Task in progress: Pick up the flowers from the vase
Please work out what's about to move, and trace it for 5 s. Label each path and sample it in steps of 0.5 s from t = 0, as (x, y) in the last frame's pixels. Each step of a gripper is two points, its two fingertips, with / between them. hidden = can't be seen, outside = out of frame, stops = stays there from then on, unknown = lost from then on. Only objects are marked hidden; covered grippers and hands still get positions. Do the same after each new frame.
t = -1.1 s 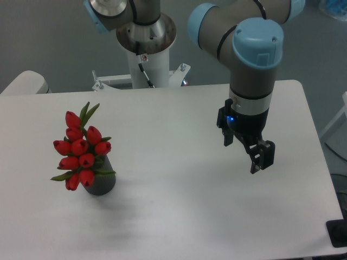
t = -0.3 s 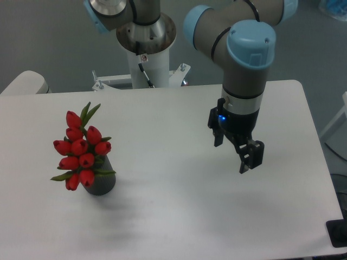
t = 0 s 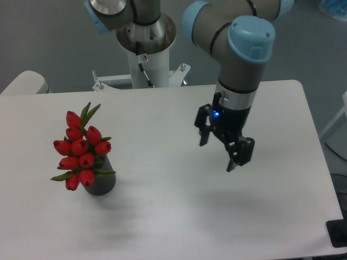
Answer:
red tulip bouquet: (82, 151) (82, 151) (82, 151) (82, 151) (82, 151) (82, 151) (82, 151) (82, 151) (81, 150) (79, 149) (76, 147)
gripper: (230, 169)/(205, 145) (193, 159)/(166, 137) (163, 149)/(137, 128) (136, 153)/(111, 130) (112, 154)/(92, 129) (105, 161)/(86, 135) (101, 162)/(82, 136) (96, 162)/(77, 136) (92, 162)/(74, 136) (87, 160)/(75, 142) (86, 158)/(78, 147)

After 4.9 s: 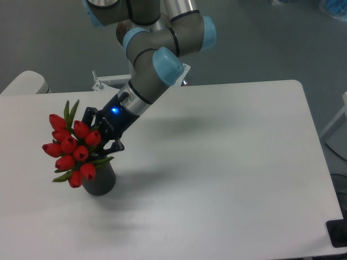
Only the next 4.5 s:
red tulip bouquet: (75, 147) (79, 148) (77, 142) (76, 132) (76, 124) (85, 119) (100, 113) (113, 106) (165, 116) (217, 125)
gripper: (86, 158)/(78, 147) (87, 157)/(81, 149) (83, 153)/(77, 144) (81, 145)/(74, 136) (79, 138)/(71, 129) (88, 135)/(78, 126) (100, 130)/(91, 122) (110, 124)/(101, 116) (151, 126)/(142, 120) (211, 139)/(201, 134)

